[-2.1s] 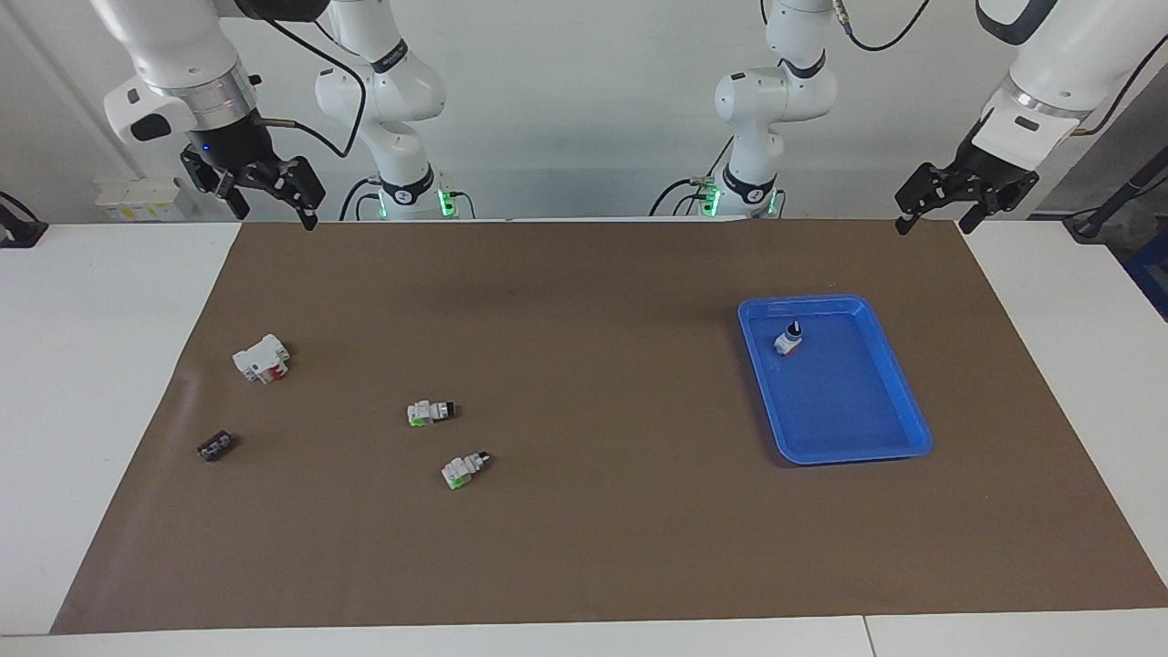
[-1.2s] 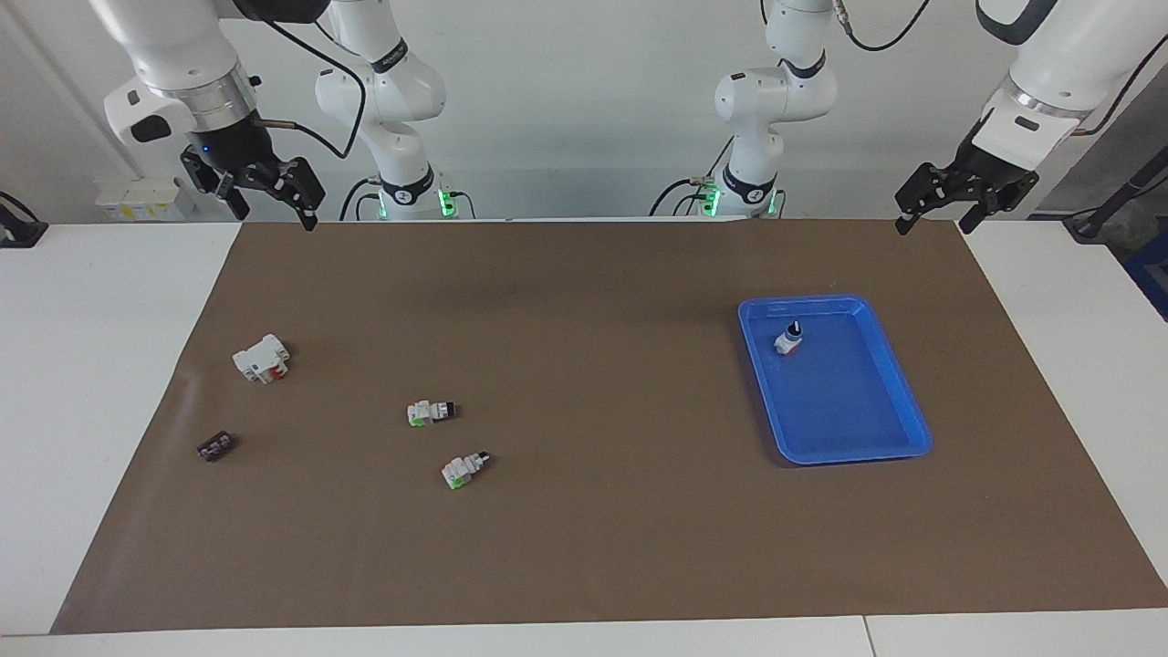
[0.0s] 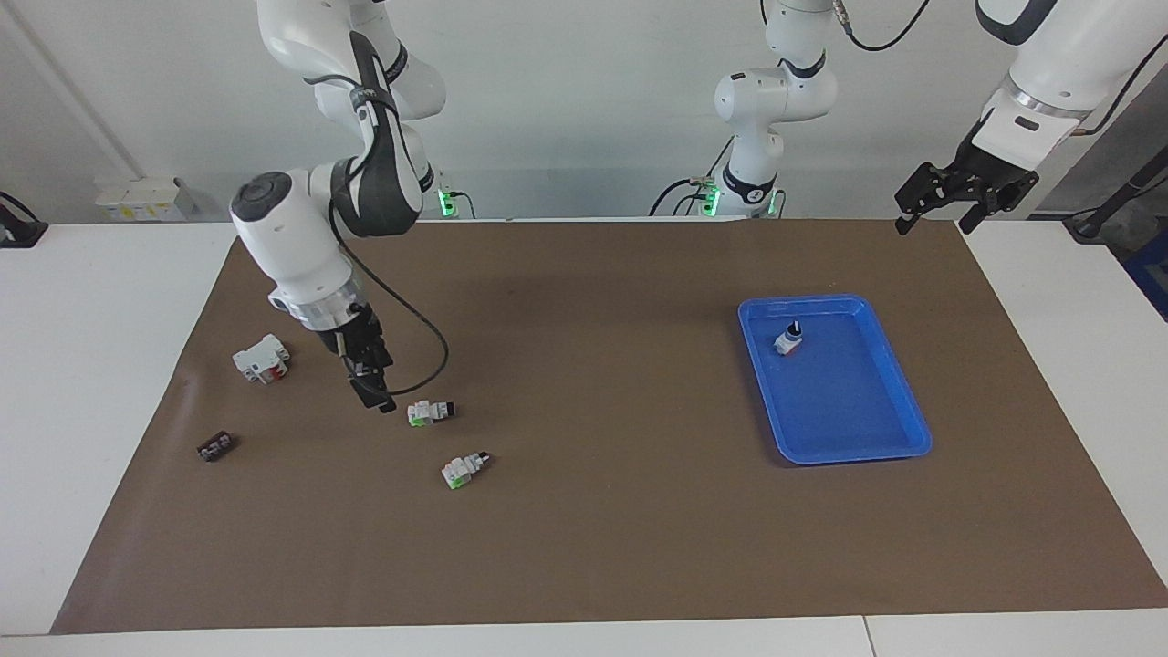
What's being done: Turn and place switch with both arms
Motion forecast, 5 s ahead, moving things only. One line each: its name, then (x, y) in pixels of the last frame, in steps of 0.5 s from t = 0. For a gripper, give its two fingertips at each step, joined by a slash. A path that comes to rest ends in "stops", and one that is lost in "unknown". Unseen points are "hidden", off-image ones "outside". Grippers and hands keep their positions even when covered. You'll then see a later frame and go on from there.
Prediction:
white and green rotary switch: (429, 412) (429, 412) (429, 411) (431, 405) (433, 395) (469, 360) (540, 295) (619, 250) (656, 256) (668, 257) (668, 257)
robot's left gripper: (904, 229)/(964, 227) (904, 229)/(964, 227) (904, 229)/(964, 227) (904, 229)/(964, 227) (904, 229)/(964, 227) (904, 229)/(964, 227) (904, 229)/(964, 227) (878, 217)/(938, 218) (812, 221)/(860, 234) (751, 226)/(788, 243) (701, 242)/(723, 255)
robot's right gripper: (408, 374)/(409, 416) (429, 382)/(431, 424) (422, 383)/(429, 424) (418, 384)/(424, 425) (420, 398)/(423, 413) (464, 356)/(467, 371) (547, 278)/(551, 294) (627, 255)/(628, 272) (661, 257)/(661, 274) stops

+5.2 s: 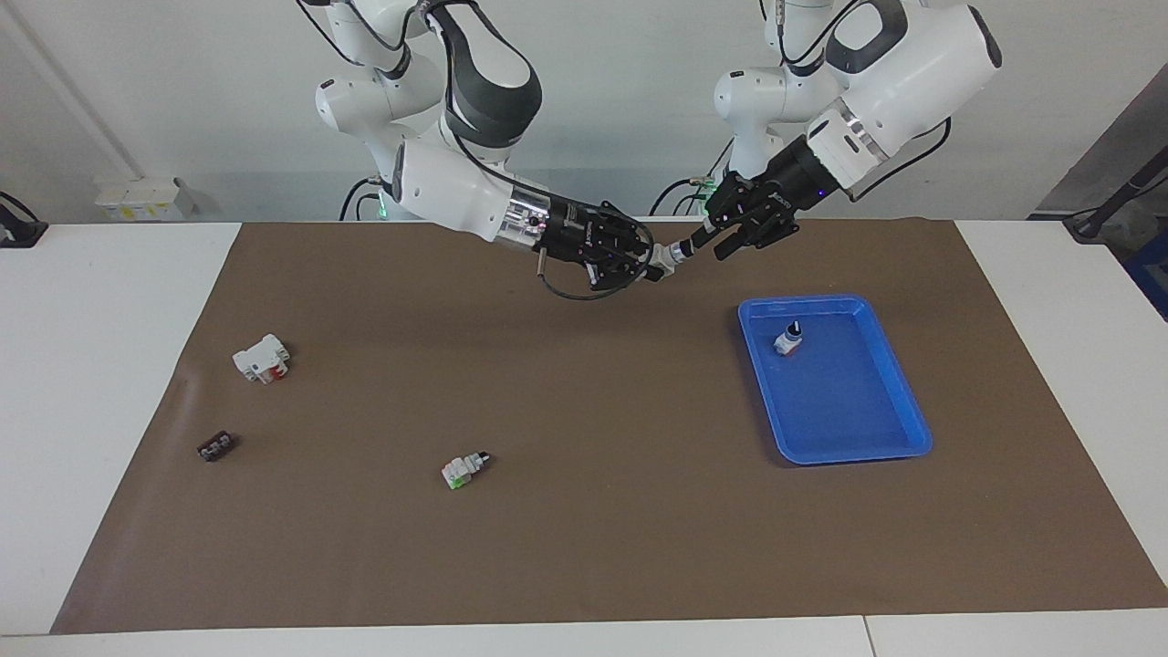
robot's left gripper: (696, 244)/(717, 255) (681, 240)/(694, 248) (684, 242)/(688, 245) (684, 243)/(688, 245) (682, 243)/(687, 246) (682, 244)/(686, 246) (676, 242)/(687, 248) (677, 244)/(685, 248) stops

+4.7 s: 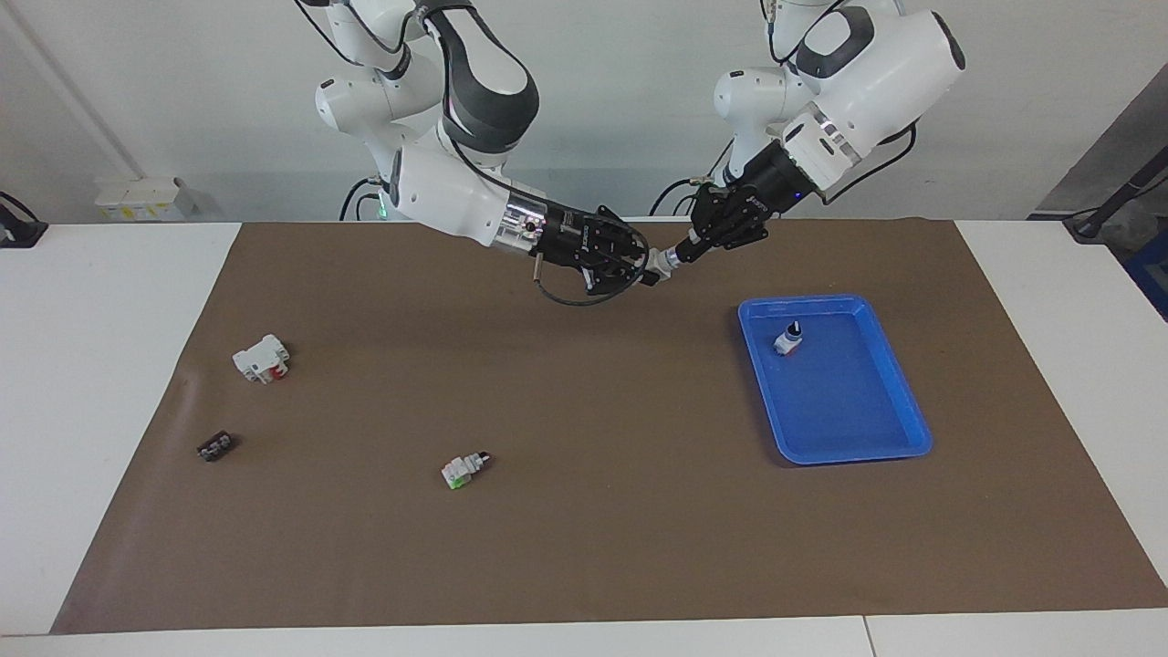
robot's left gripper: (682, 255)/(686, 258) (680, 257)/(684, 257) (677, 256)/(678, 254) (677, 257)/(676, 253) (678, 254)/(675, 248) (679, 253)/(675, 247) (679, 253)/(675, 248) (681, 254)/(677, 248) (684, 255)/(679, 249) (687, 256)/(682, 251) (704, 266)/(699, 261)
robot's right gripper: (656, 262)/(656, 279) (654, 262)/(654, 280) (650, 261)/(650, 279) (649, 262)/(649, 279) (650, 259)/(649, 277) (650, 259)/(650, 277) (651, 260)/(650, 277) (652, 260)/(651, 278) (653, 261)/(653, 278) (641, 237)/(647, 274) (587, 214)/(601, 241)

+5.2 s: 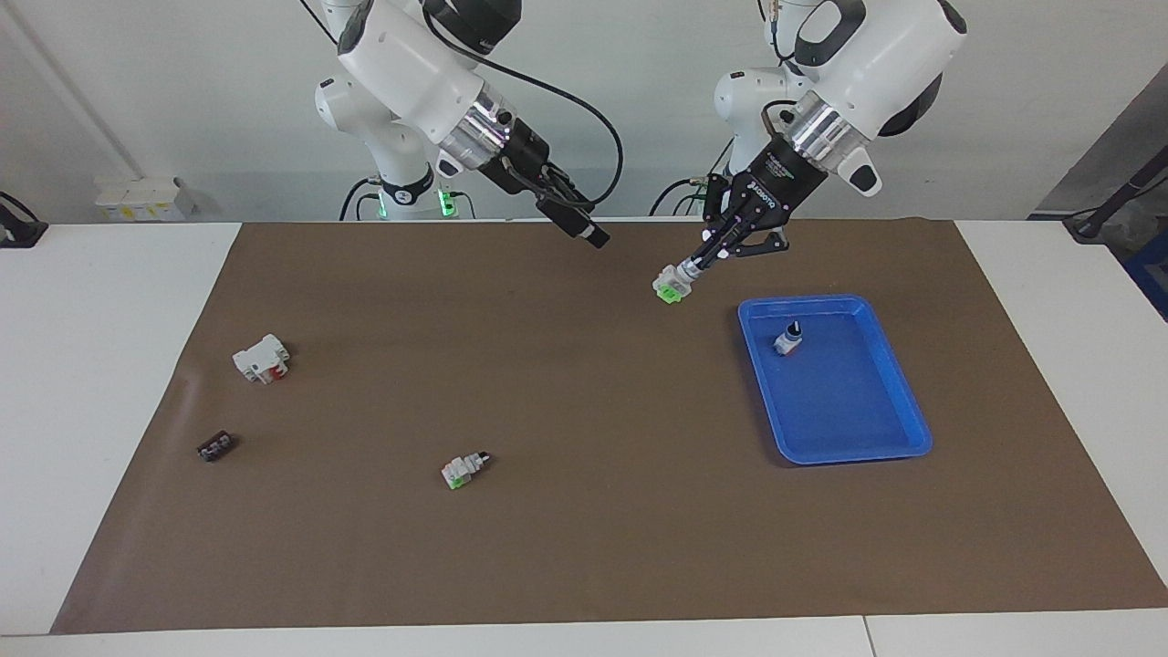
white and green rotary switch: (677, 281) (735, 312) (784, 321) (821, 341) stops
robot's left gripper: (715, 275)/(710, 270) (756, 298)/(753, 294) (814, 311)/(811, 307) (838, 327)/(836, 323) (836, 331)/(834, 327) (856, 337)/(848, 323) (881, 343)/(865, 315) (839, 335)/(869, 324) (891, 313)/(948, 308) (865, 251)/(933, 252) (860, 217)/(927, 220)
robot's right gripper: (543, 233)/(567, 251) (384, 282)/(433, 290) (275, 240)/(337, 249) (277, 242)/(339, 252) (261, 236)/(327, 245) (247, 237)/(310, 248) stops

